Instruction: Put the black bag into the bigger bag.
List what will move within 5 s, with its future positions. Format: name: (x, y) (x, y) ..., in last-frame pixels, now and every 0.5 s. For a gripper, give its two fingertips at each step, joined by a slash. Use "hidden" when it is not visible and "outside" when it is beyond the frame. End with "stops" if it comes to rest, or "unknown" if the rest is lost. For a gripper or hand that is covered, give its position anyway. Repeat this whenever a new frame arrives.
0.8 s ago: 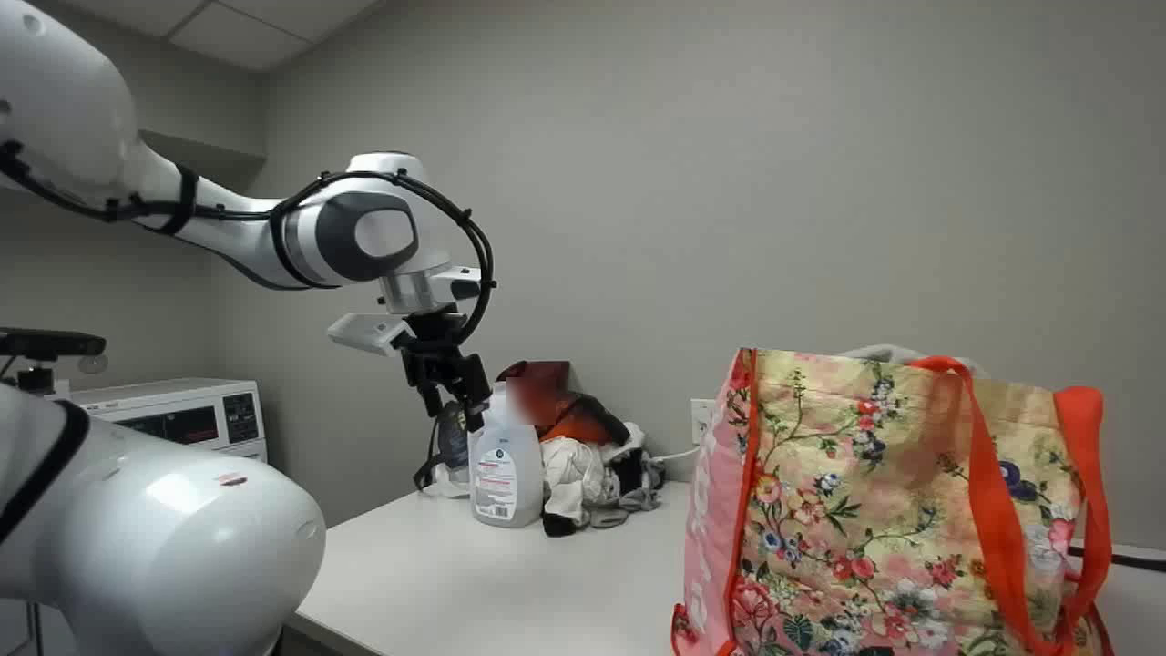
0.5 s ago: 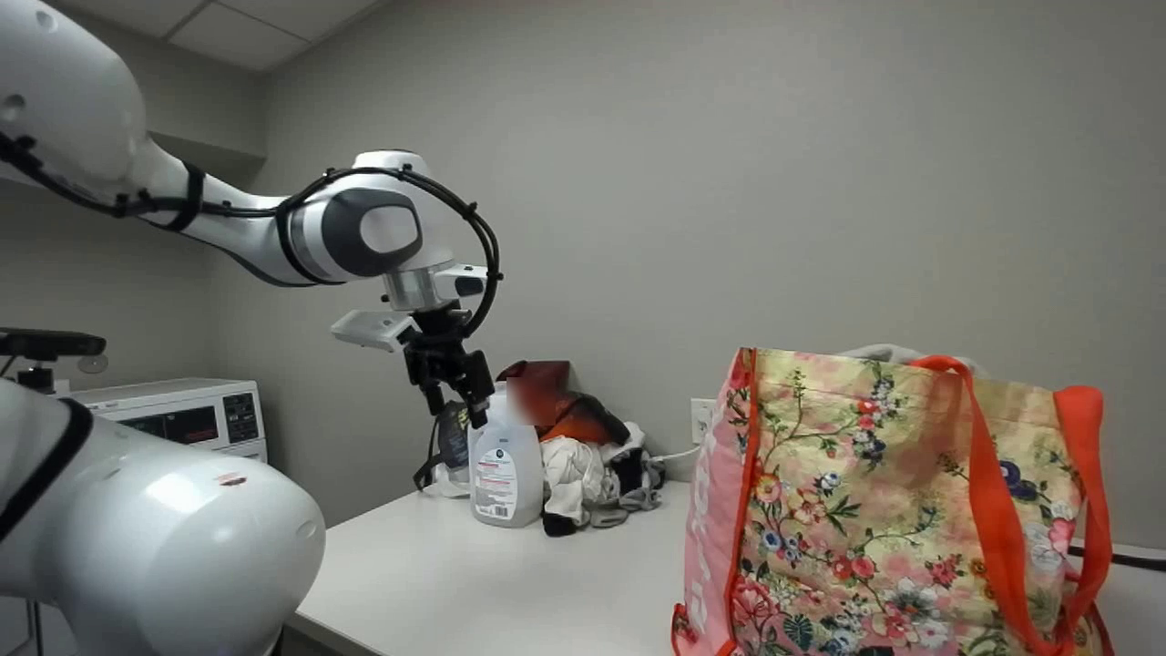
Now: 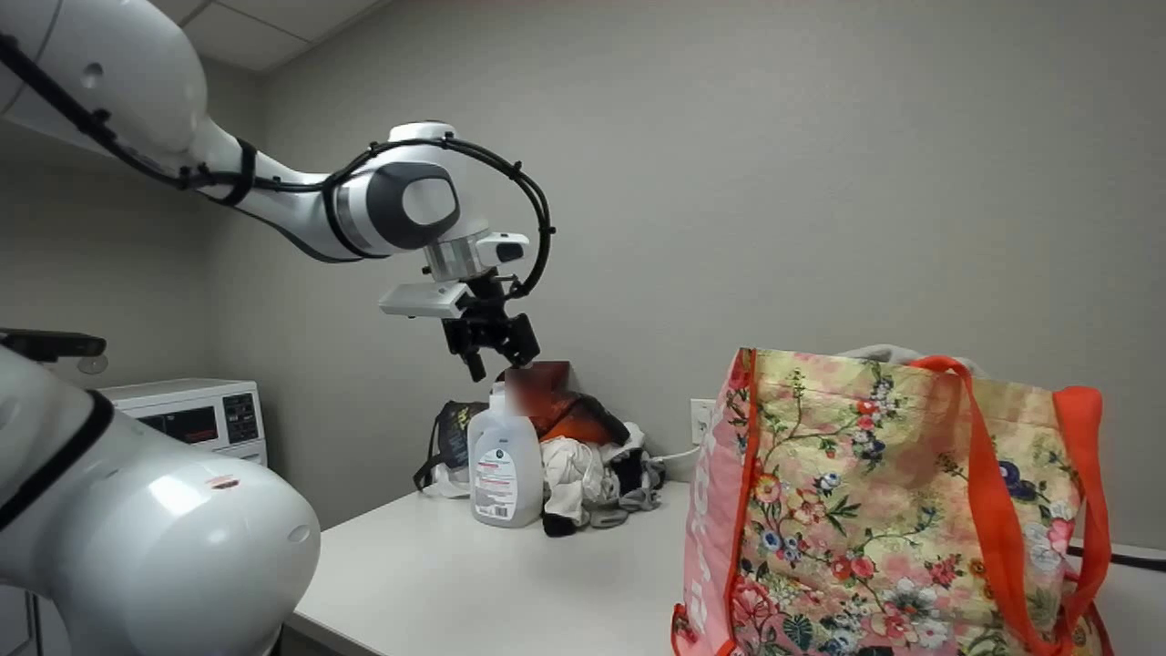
gripper: (527, 384)/(483, 378) (607, 358)/(565, 358) (674, 387)/(636, 391) (710, 424)/(675, 426) (737, 462)/(704, 462) (743, 470)/(710, 469) (760, 497)/(724, 493) (777, 516)/(739, 509) (783, 531)/(756, 524) (775, 523)/(769, 521) (762, 490)/(759, 490)

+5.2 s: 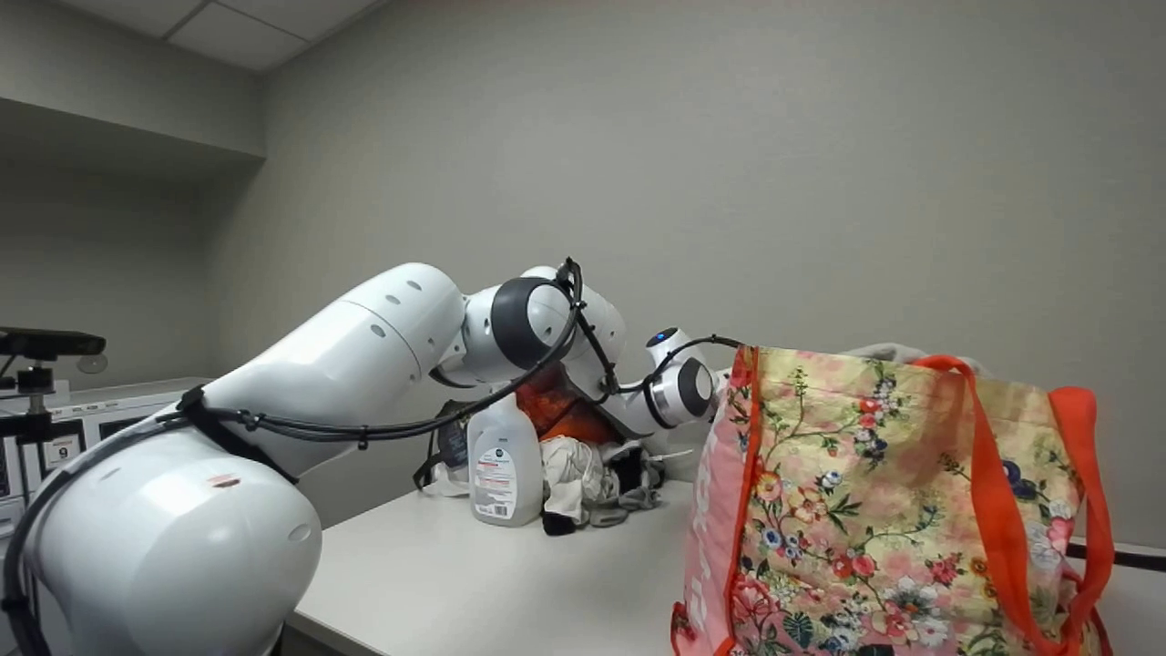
black bag with strap: (849, 492) (829, 450) (808, 396) (793, 331) (798, 298) (811, 325) (788, 394) (778, 405) stops
gripper: (756, 466)/(753, 466) (753, 390)/(750, 390) (756, 318)/(754, 319) (747, 248)/(745, 250) (763, 205)/(762, 207) (830, 219)/(830, 221) (884, 270)/(884, 272) (859, 316)/(853, 323) (801, 295)/(783, 310) (753, 267)/(735, 283) (713, 241)/(697, 260)

